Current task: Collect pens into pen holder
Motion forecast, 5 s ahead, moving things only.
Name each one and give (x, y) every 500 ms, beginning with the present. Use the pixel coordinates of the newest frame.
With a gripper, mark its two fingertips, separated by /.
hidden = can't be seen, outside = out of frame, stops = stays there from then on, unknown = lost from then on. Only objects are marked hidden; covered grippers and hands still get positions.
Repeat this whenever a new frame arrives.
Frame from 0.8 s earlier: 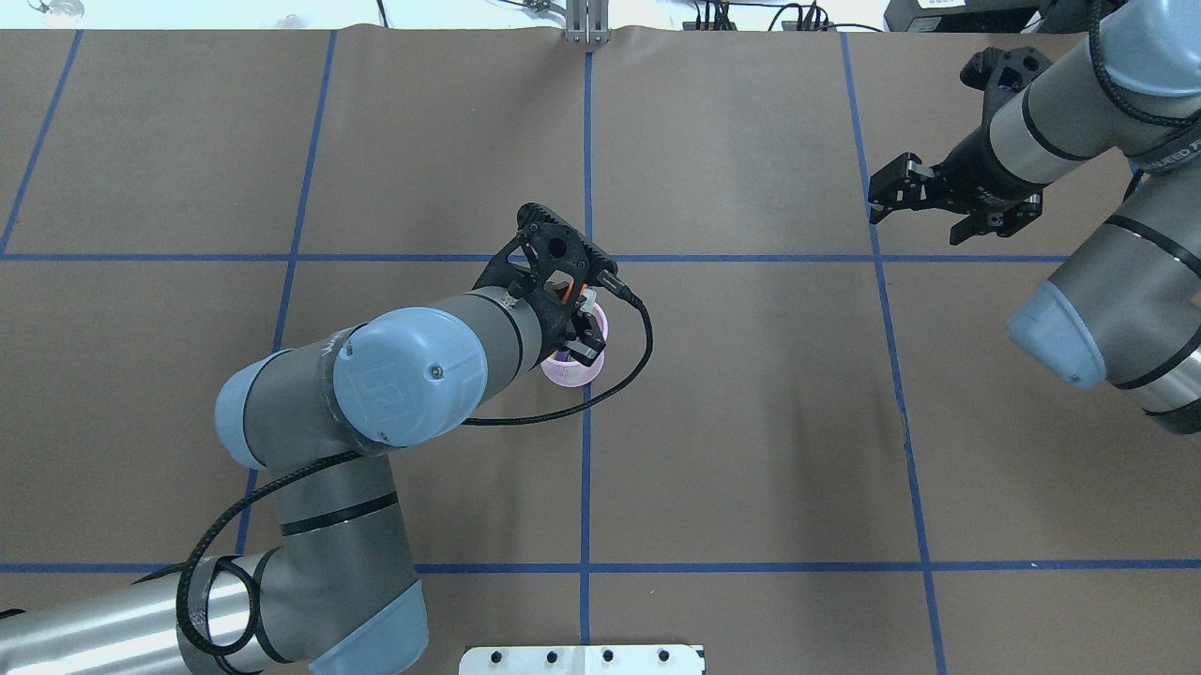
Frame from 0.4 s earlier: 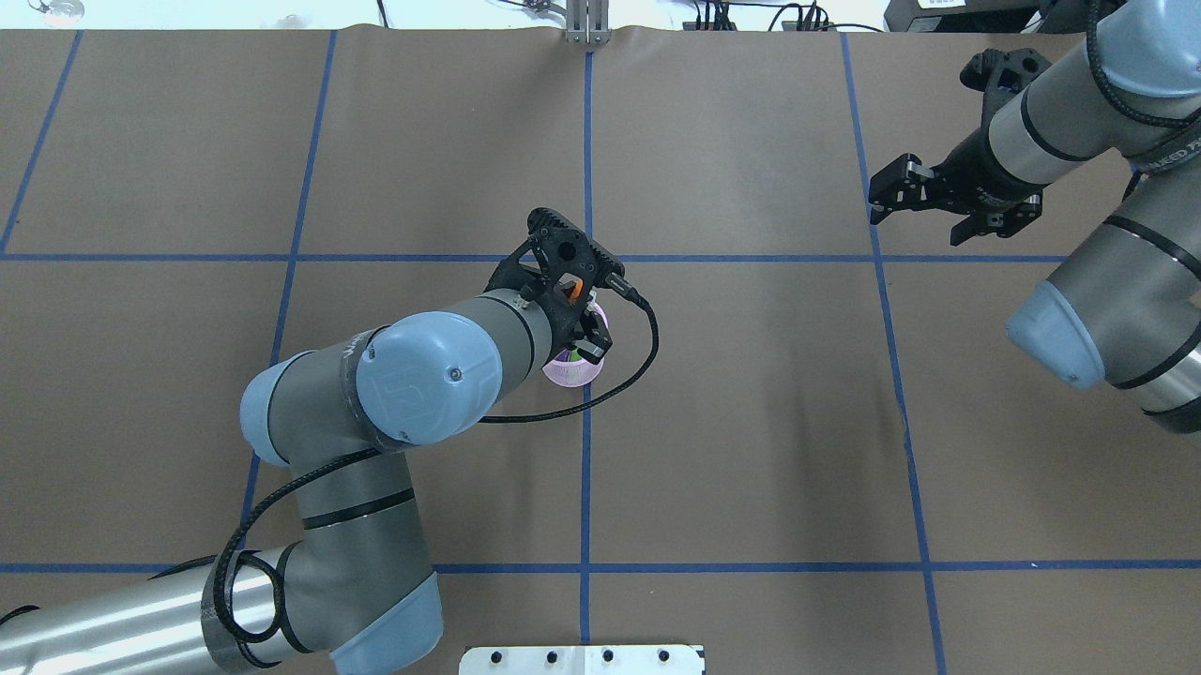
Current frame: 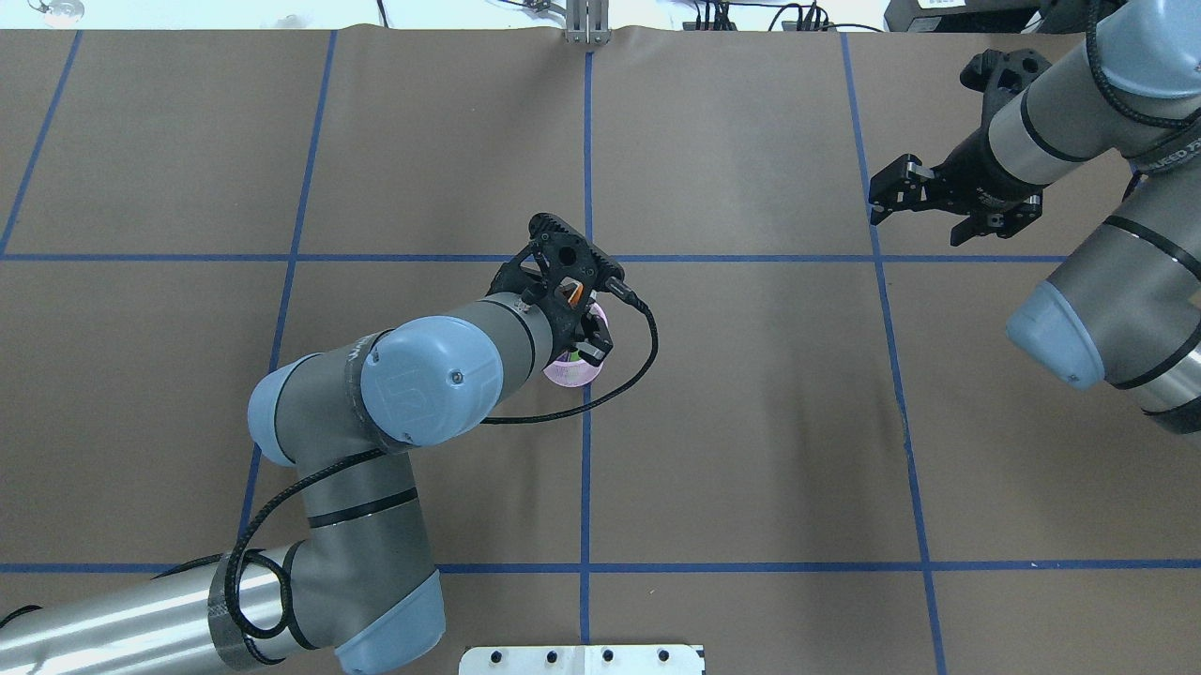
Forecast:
orange highlighter pen: (574, 311) (591, 338) stops
robot's left gripper: (573, 292)/(585, 303) (504, 266)/(551, 302) (302, 253)/(349, 287) (41, 246)/(99, 262) outside outside outside outside stops
robot's right gripper: (875, 219)/(949, 238) (882, 215)/(956, 233) (954, 181)/(1029, 193) (1081, 168)/(1157, 172) (1199, 207)/outside outside outside outside outside stops

